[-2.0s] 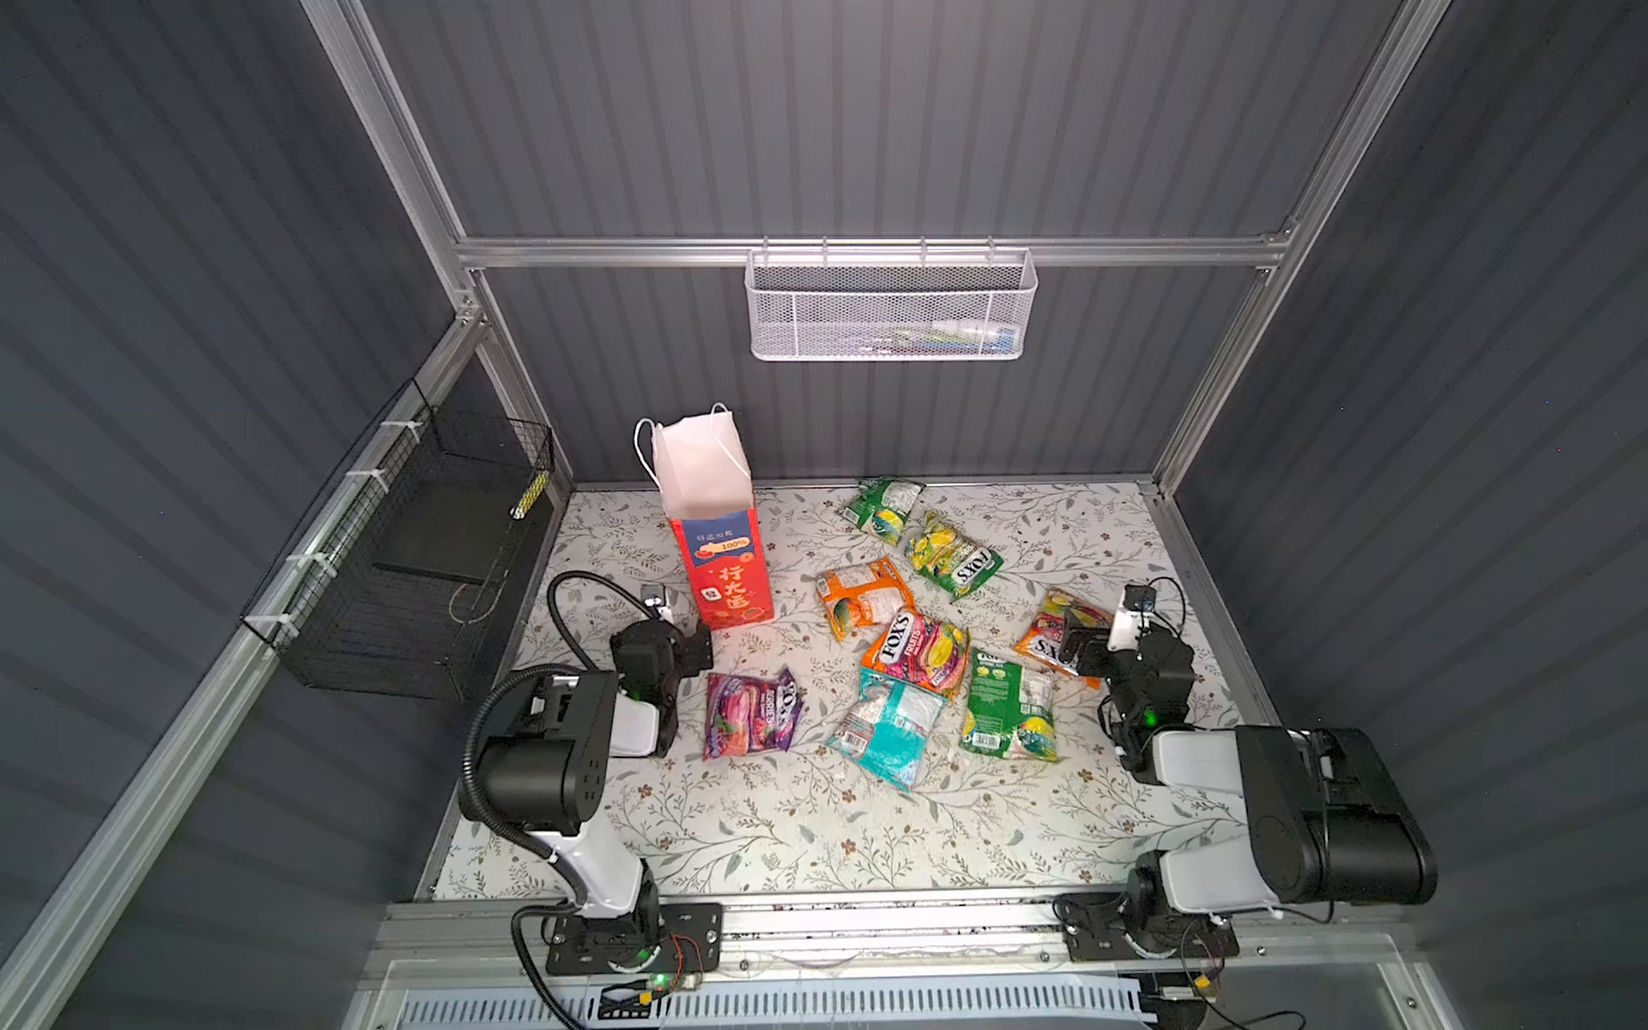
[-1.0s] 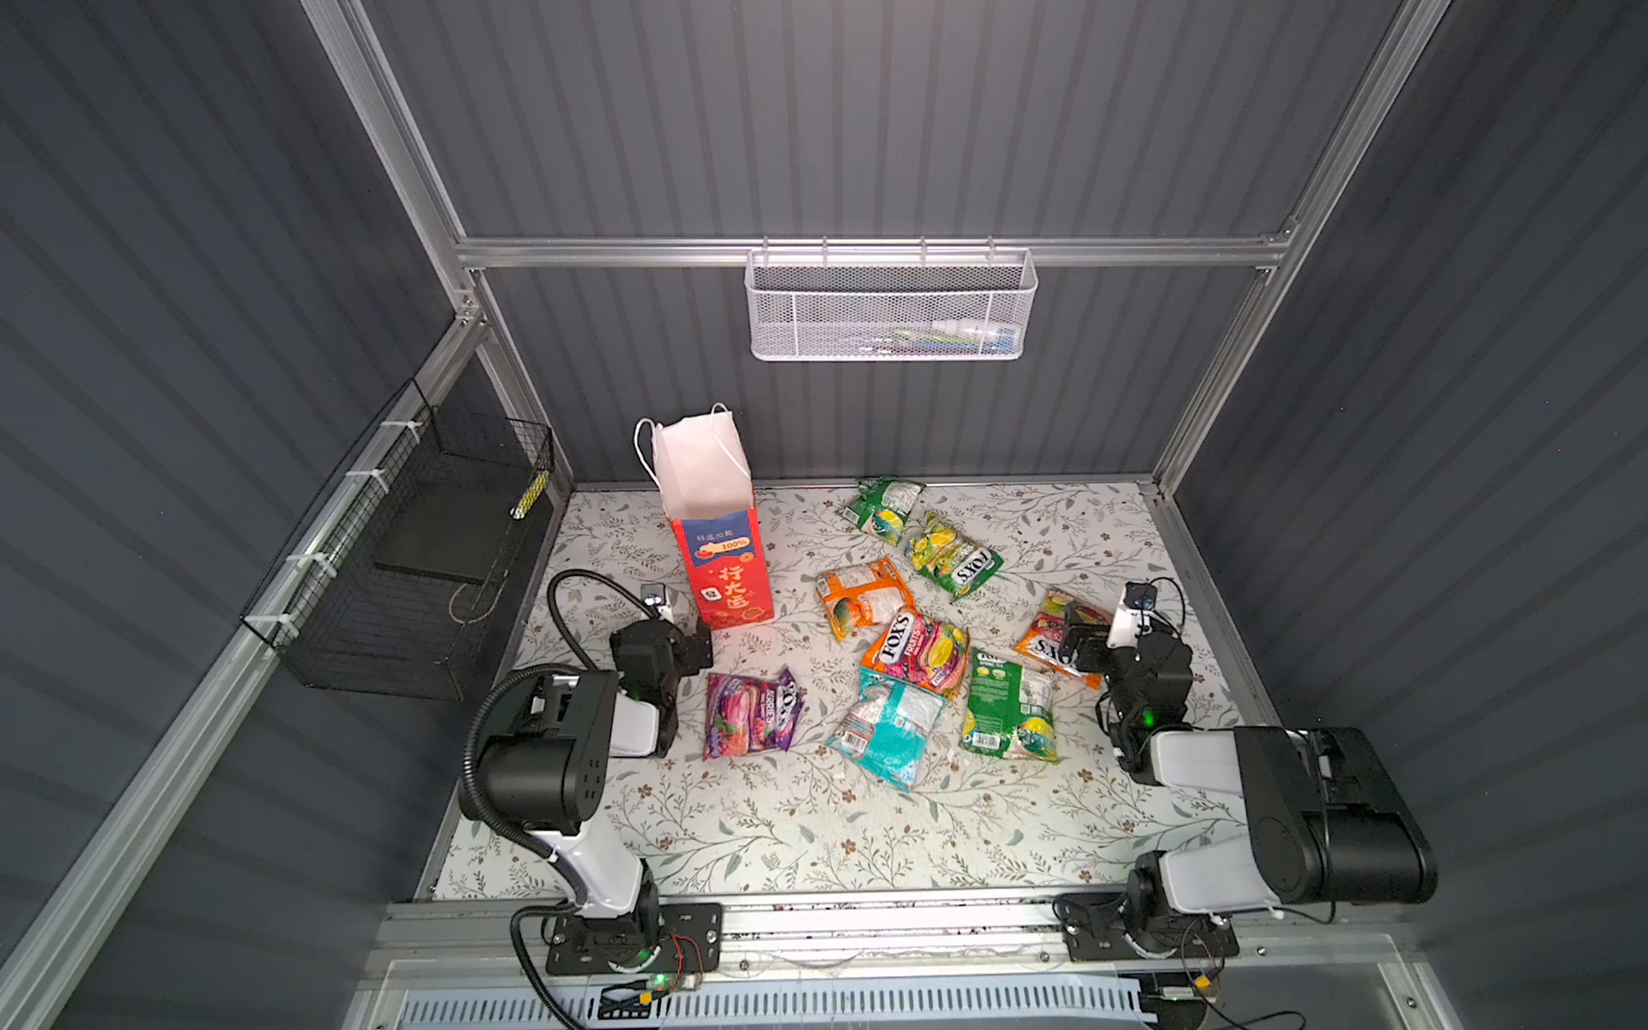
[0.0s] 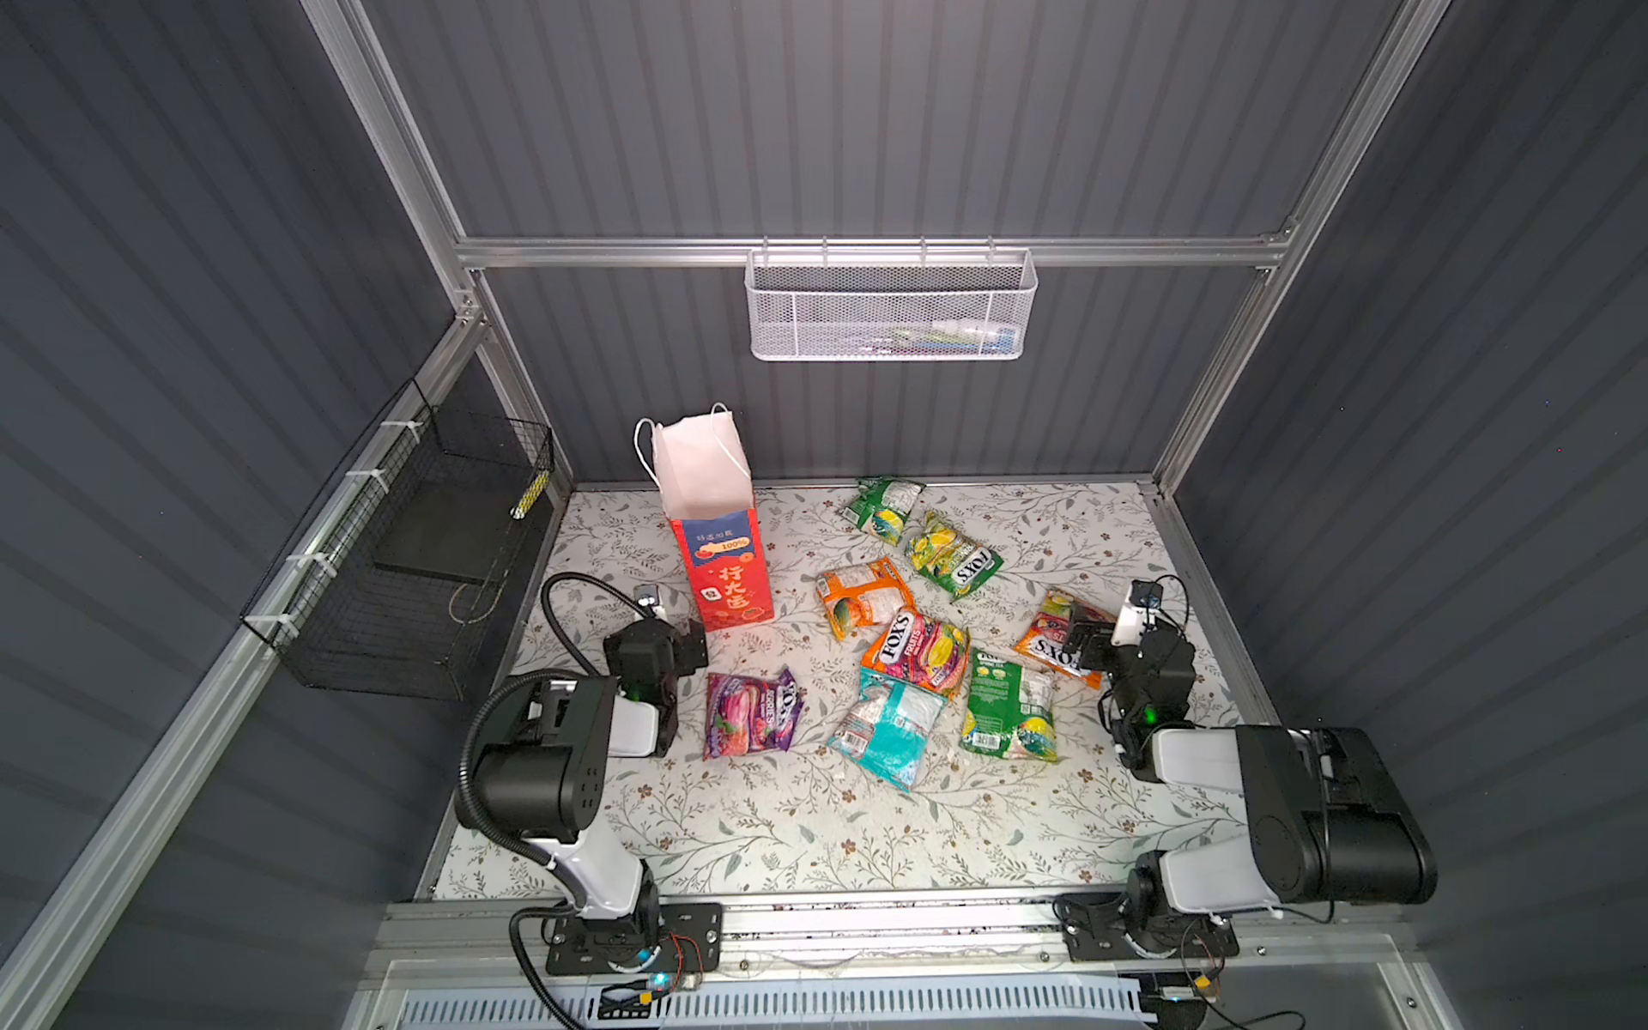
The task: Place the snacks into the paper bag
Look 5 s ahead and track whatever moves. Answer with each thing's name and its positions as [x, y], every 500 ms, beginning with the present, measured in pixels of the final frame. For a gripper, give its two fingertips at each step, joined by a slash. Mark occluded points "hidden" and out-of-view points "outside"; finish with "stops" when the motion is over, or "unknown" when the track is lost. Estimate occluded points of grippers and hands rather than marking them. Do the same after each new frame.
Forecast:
red paper bag: [716, 523] [716, 523] [716, 523] [716, 523] [717, 523] [721, 527] [719, 547] [723, 549] [746, 526] [762, 551] [773, 553]
robot's left gripper: [628, 631]/[689, 623] [592, 596]/[654, 566] [621, 540]/[682, 506] [636, 509]/[692, 479] [651, 494]/[674, 482] [664, 487]/[665, 486] [662, 497]/[664, 497] [684, 520]/[685, 520] [713, 489]/[714, 489] [730, 509]/[732, 509] [736, 510]/[738, 510]
robot's right gripper: [1076, 602]/[1138, 608] [1151, 580]/[1207, 612] [1136, 584]/[1176, 628] [1065, 619]/[1109, 651] [1053, 623]/[1096, 650] [1052, 626]/[1096, 653] [1035, 652]/[1082, 682] [1016, 686]/[1067, 714] [1000, 694]/[1046, 716] [1003, 695]/[1031, 707] [1007, 690]/[1012, 692]

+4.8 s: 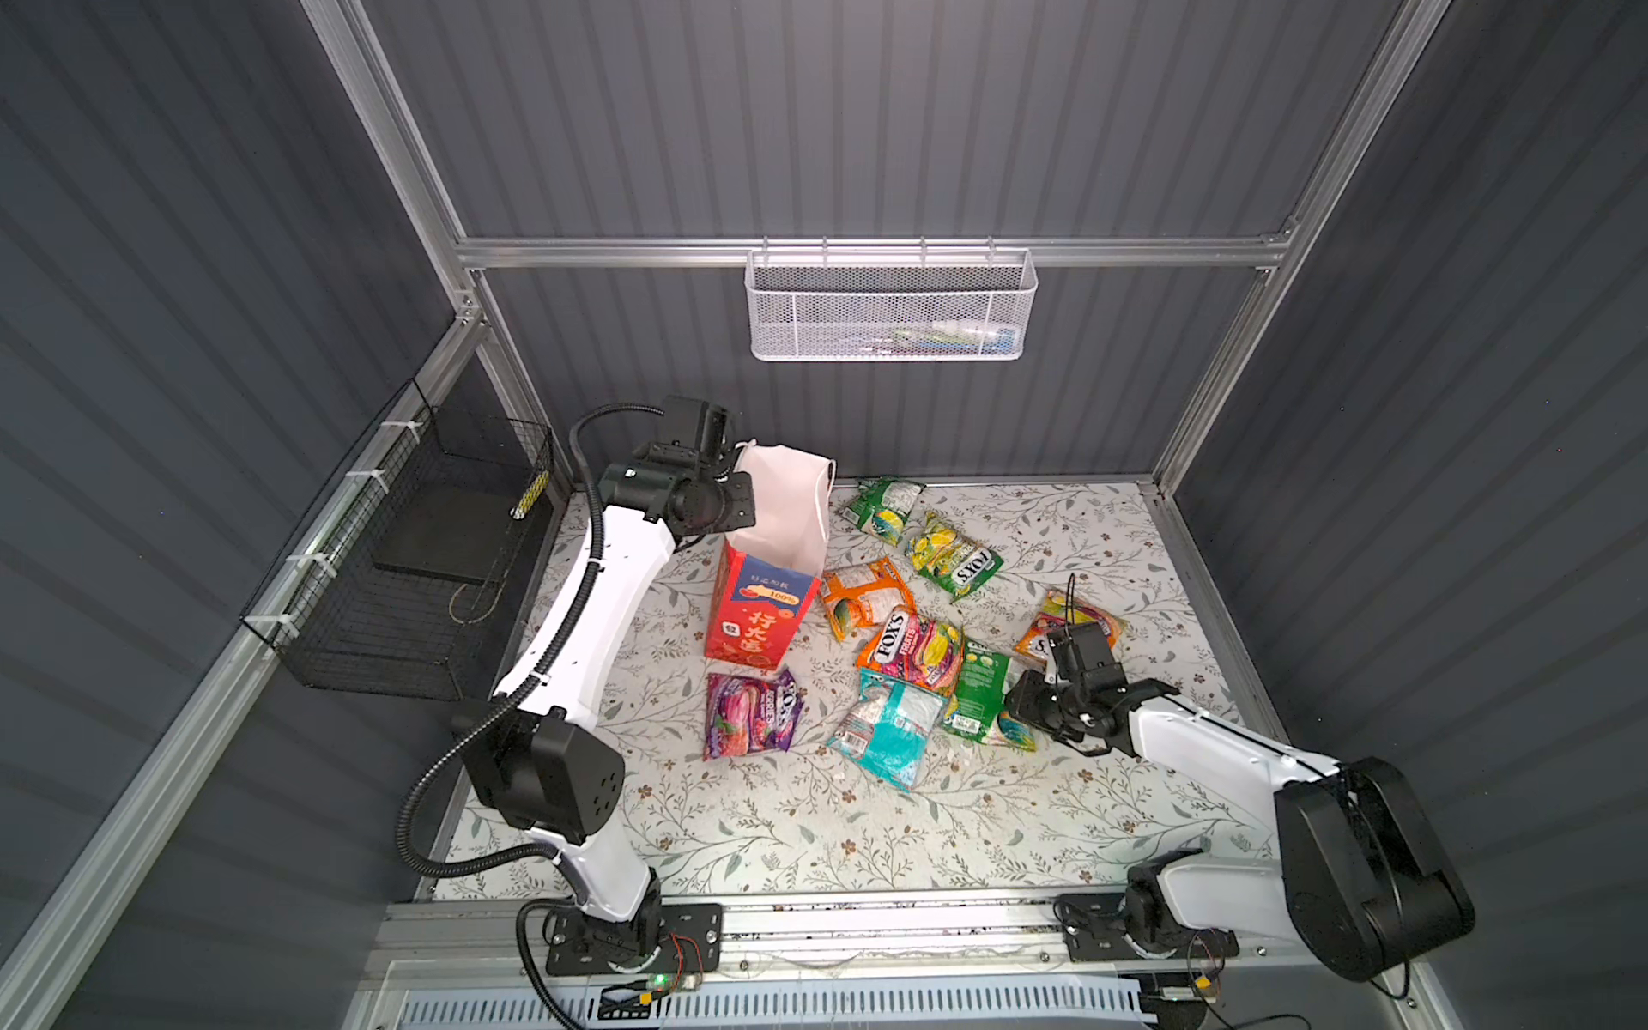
green snack packet: [994, 698] [1001, 686] [1025, 659] [958, 548] [873, 466] [827, 467] [818, 494] hidden hidden hidden hidden
robot's right gripper: [1005, 693]/[1024, 701] [1013, 684]/[1013, 684] [1040, 659]/[1041, 659] [1015, 553]/[1015, 553] [886, 458]/[886, 458] [827, 449]/[828, 449] [825, 482]/[826, 482] [808, 502]/[818, 502] [796, 477]/[846, 472] [967, 518]/[1031, 520] [1068, 611]/[1118, 646]

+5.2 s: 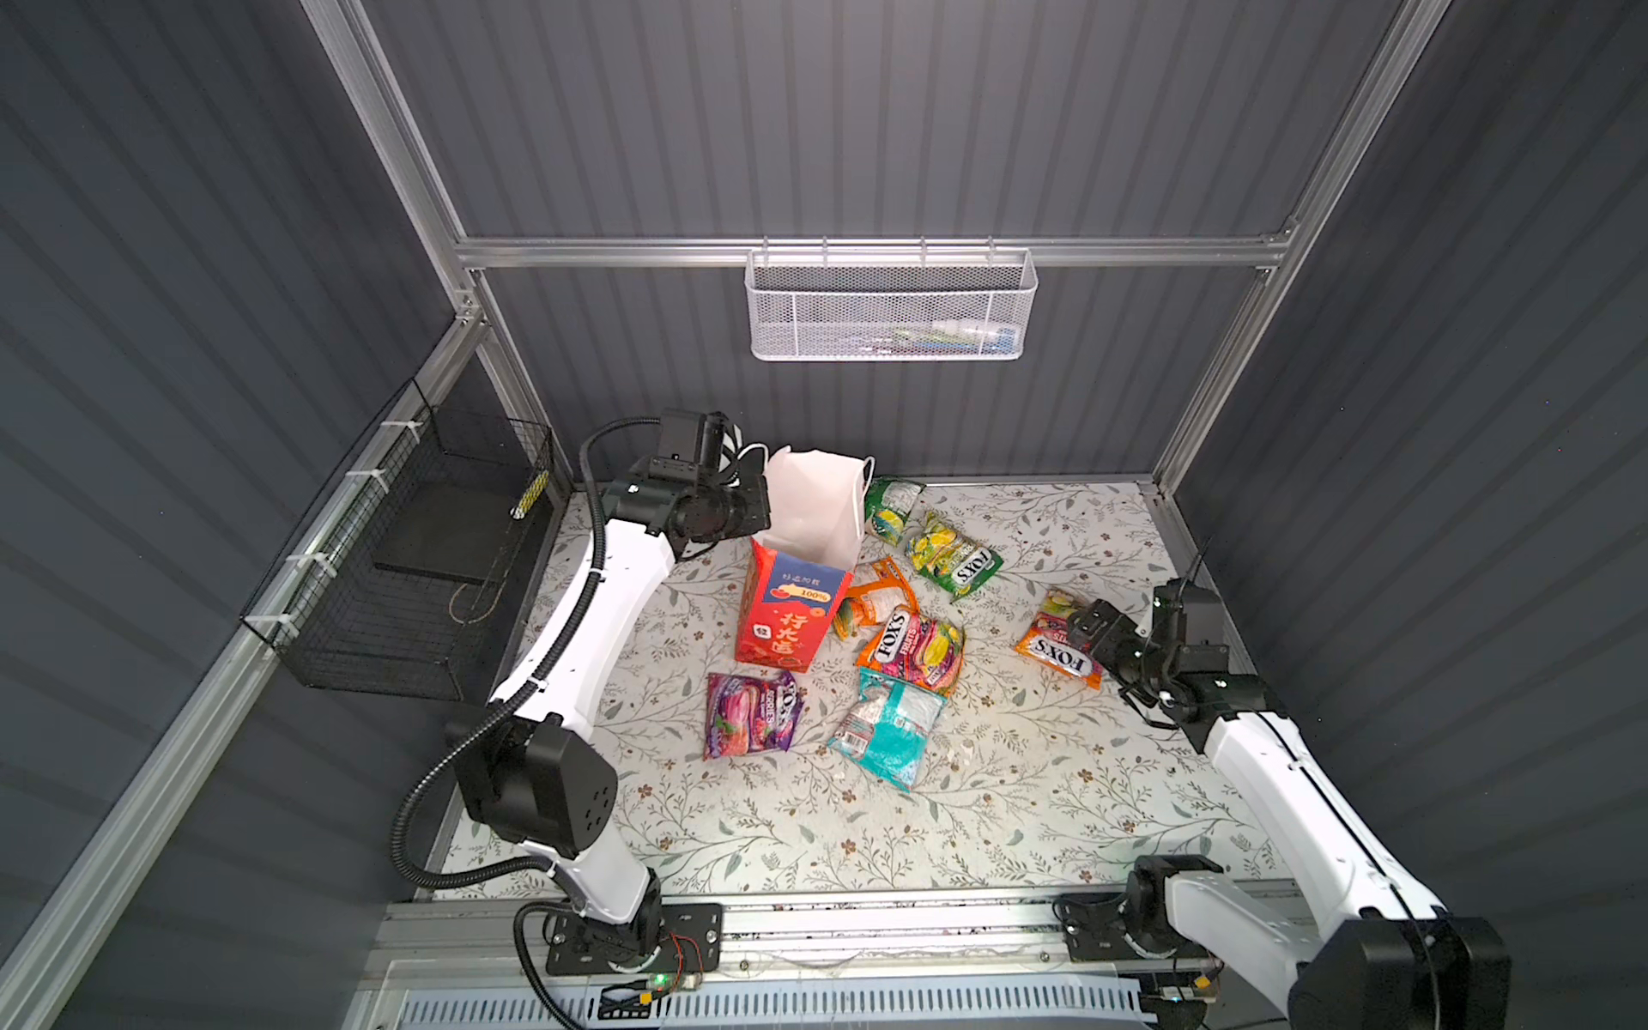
orange and pink Fox's packet: [1069, 636] [1069, 636] [1069, 636] [1069, 636] [1066, 635] [1054, 631] [1035, 626] stops
robot's right gripper: [1072, 614]/[1118, 653] [1079, 619]/[1121, 664] [1076, 611]/[1119, 655] [1069, 620]/[1112, 664] [1071, 625]/[1104, 660] [1061, 629]/[1076, 646] [1061, 633]/[1065, 638] [1052, 615]/[1091, 656] [1054, 598]/[1098, 639] [1050, 610]/[1087, 646] [1061, 619]/[1070, 628]

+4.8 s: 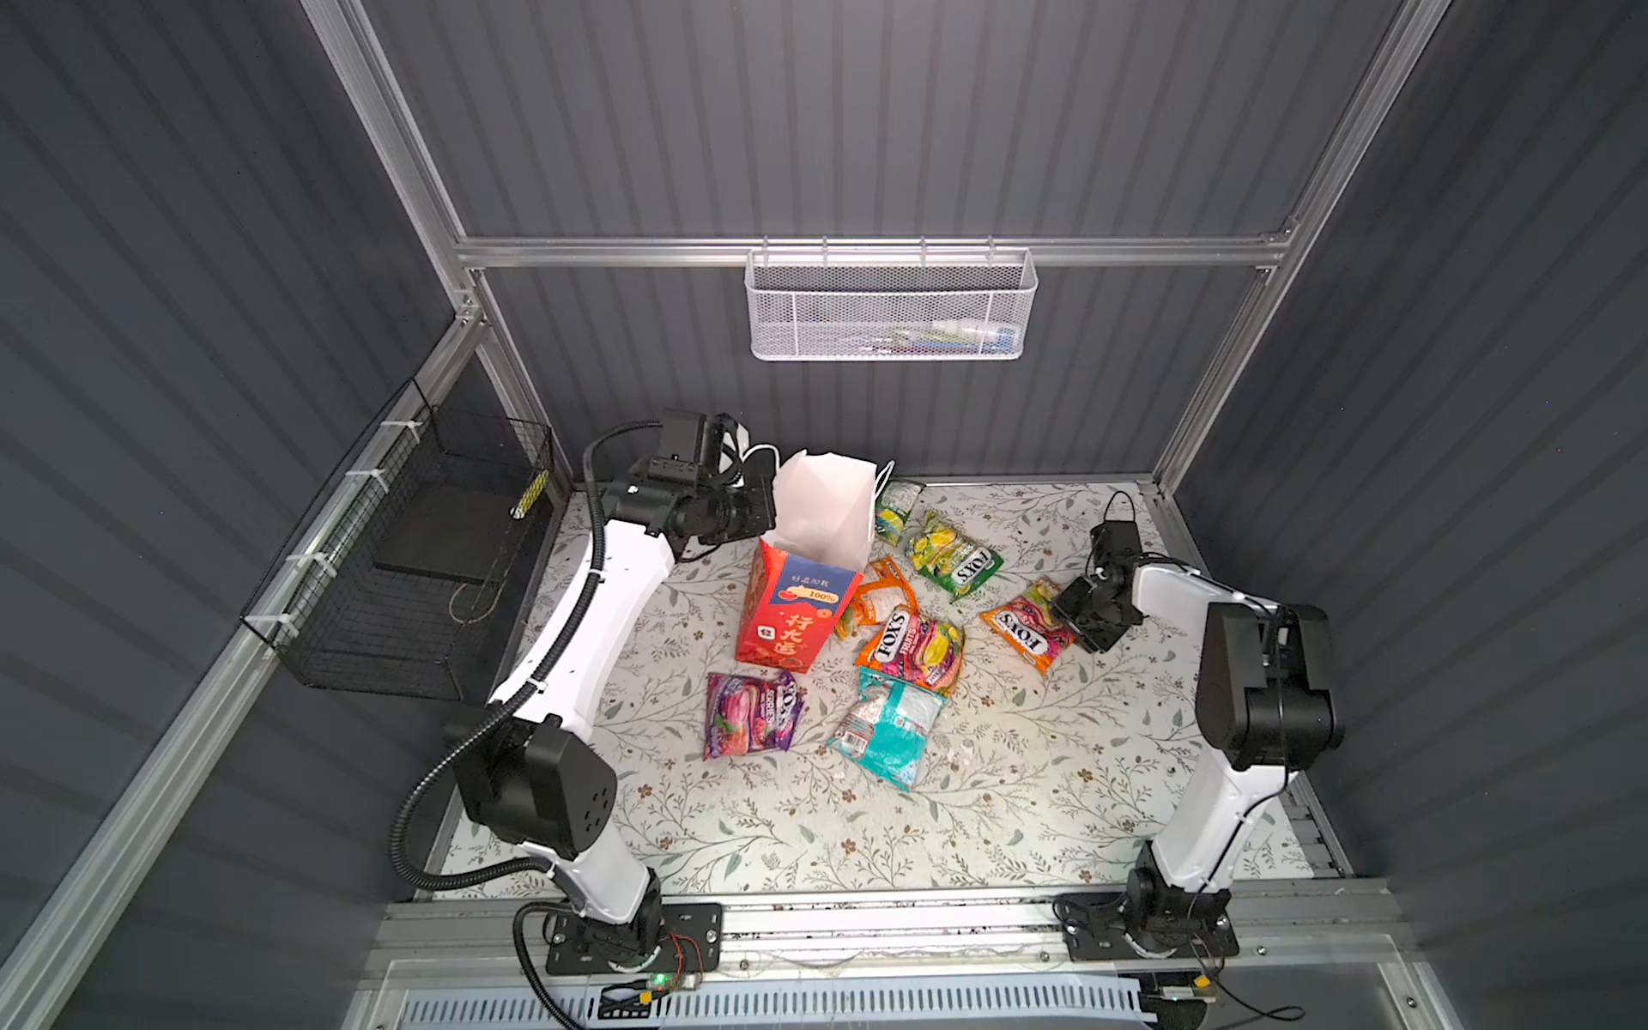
orange and pink Fox's packet: [1033, 626] [1035, 641] [1026, 586] [1004, 541] [946, 522] [887, 503] [858, 512] [839, 544] [823, 570] [814, 575] [809, 574]
robot's right gripper: [1056, 616]/[1074, 634] [1066, 631]/[1071, 637] [1081, 585]/[1087, 591] [1030, 504]/[1037, 507] [917, 430]/[925, 433] [869, 463]/[877, 466] [864, 485]/[873, 487] [849, 496]/[859, 498] [820, 474]/[862, 482] [898, 478]/[961, 478] [990, 540]/[1045, 563]

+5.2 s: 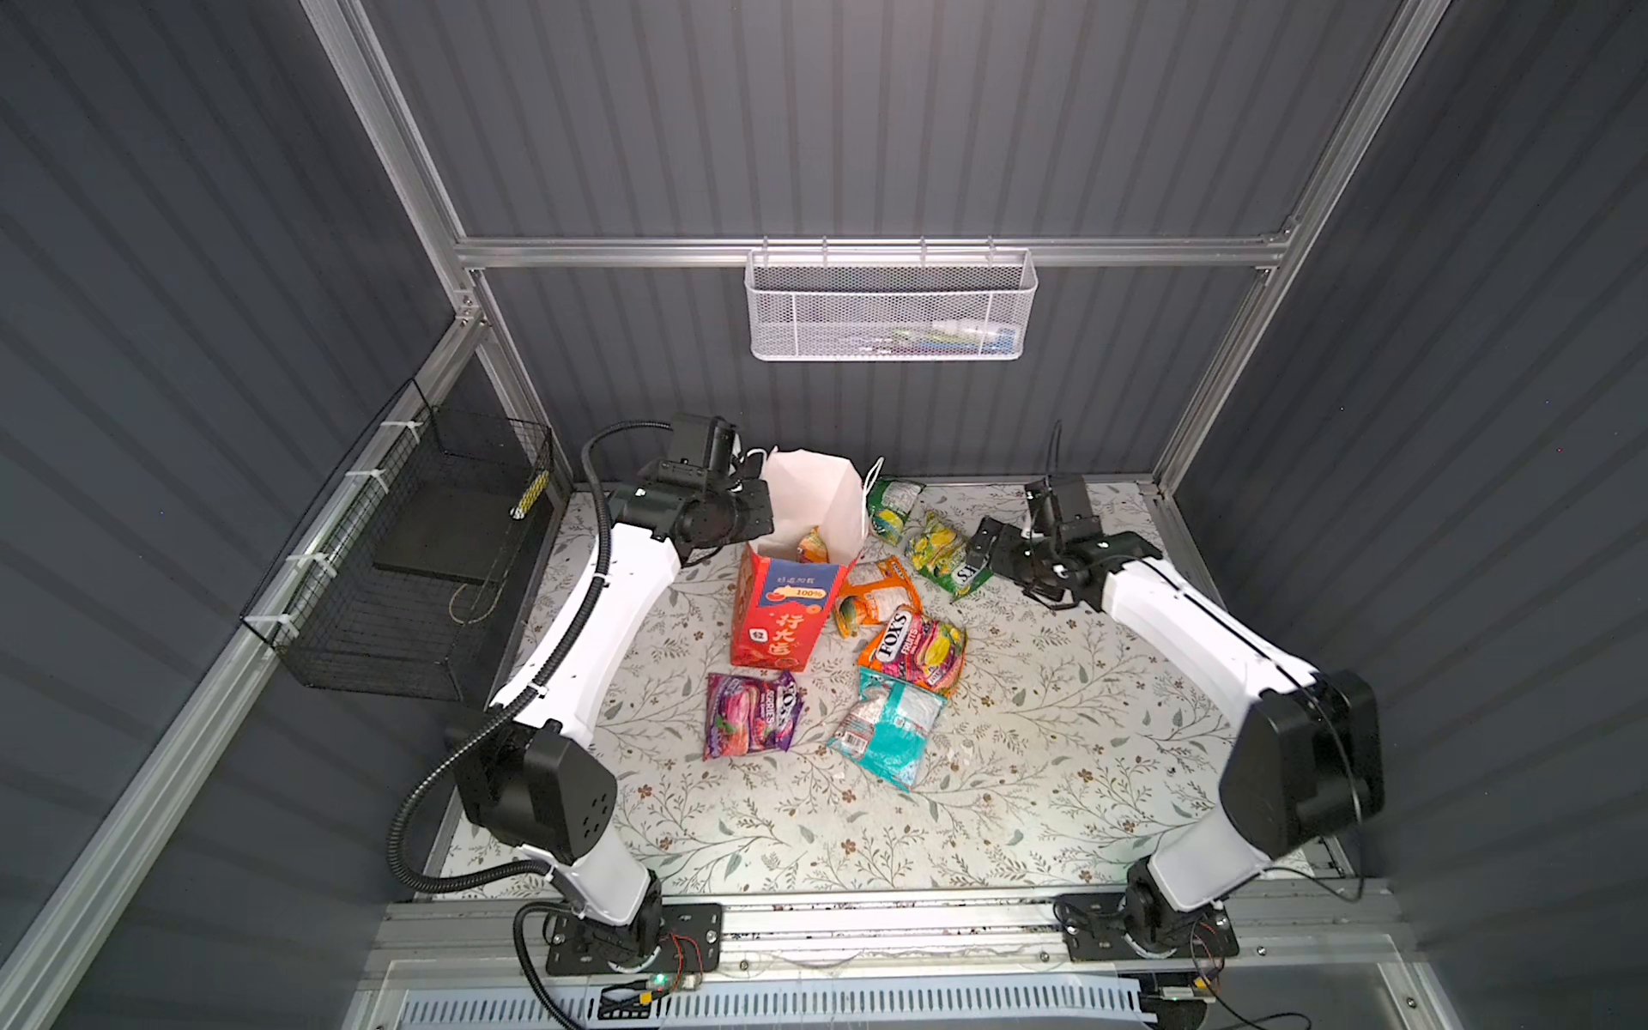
green and yellow Fox's packet: [950, 554] [950, 554] [945, 556] [944, 554] [943, 560] [946, 582] [964, 586] [975, 570] [928, 542] [865, 521] [823, 519]
robot's right gripper: [969, 541]/[1021, 564] [934, 522]/[984, 540] [933, 559]/[983, 571] [943, 563]/[974, 571] [957, 569]/[965, 572] [971, 588]/[975, 590] [991, 586]/[991, 586] [1003, 568]/[1003, 568] [991, 490]/[991, 490] [884, 466]/[885, 466] [844, 502]/[844, 502]

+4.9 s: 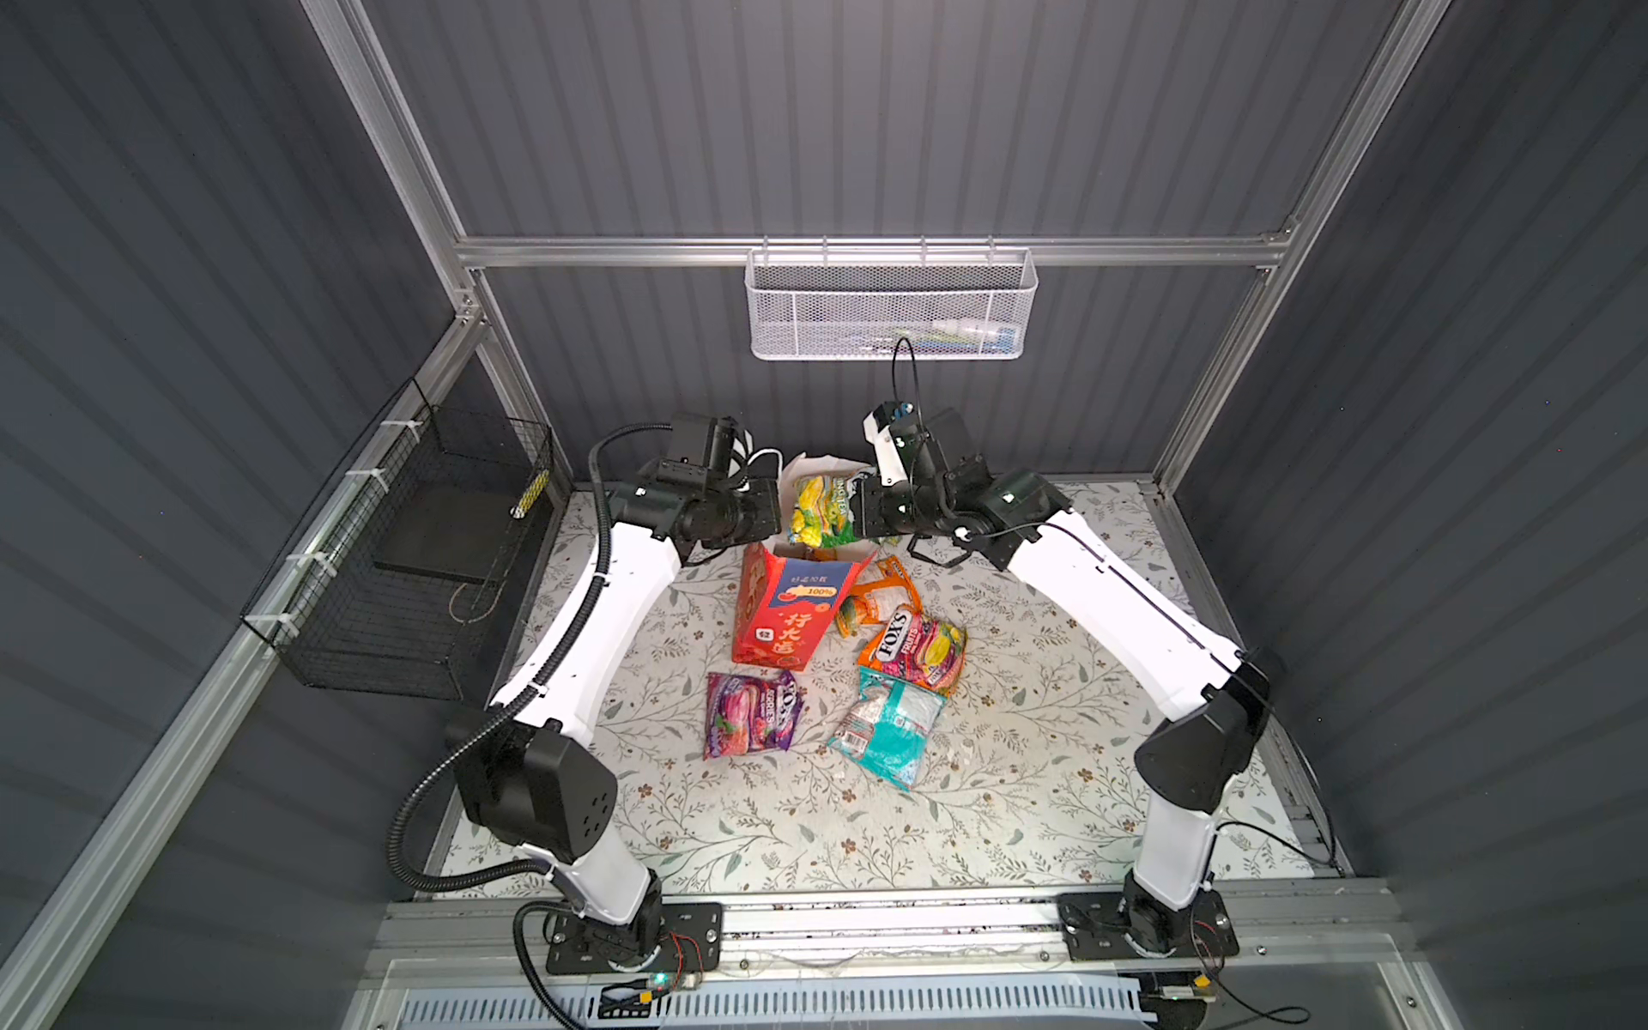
green and yellow Fox's packet: [824, 512] [820, 543] [814, 561] stops
orange and pink Fox's packet: [912, 649] [912, 649] [912, 649] [912, 649] [912, 649] [912, 649] [912, 649] [912, 649] [914, 647] [936, 636] [954, 619]
robot's left gripper: [775, 518]/[777, 518] [777, 518]/[778, 518] [770, 517]/[771, 517] [749, 519]/[751, 519] [736, 521]/[737, 521] [739, 522]/[740, 522] [745, 521]/[746, 521] stops
robot's right gripper: [850, 500]/[850, 500] [819, 502]/[837, 501] [800, 506]/[856, 494] [920, 553]/[984, 543] [937, 621]/[993, 632] [913, 642]/[966, 657] [911, 636]/[965, 652] [912, 636]/[950, 649] [924, 637]/[941, 643] [951, 631]/[959, 633] [974, 612]/[981, 615]

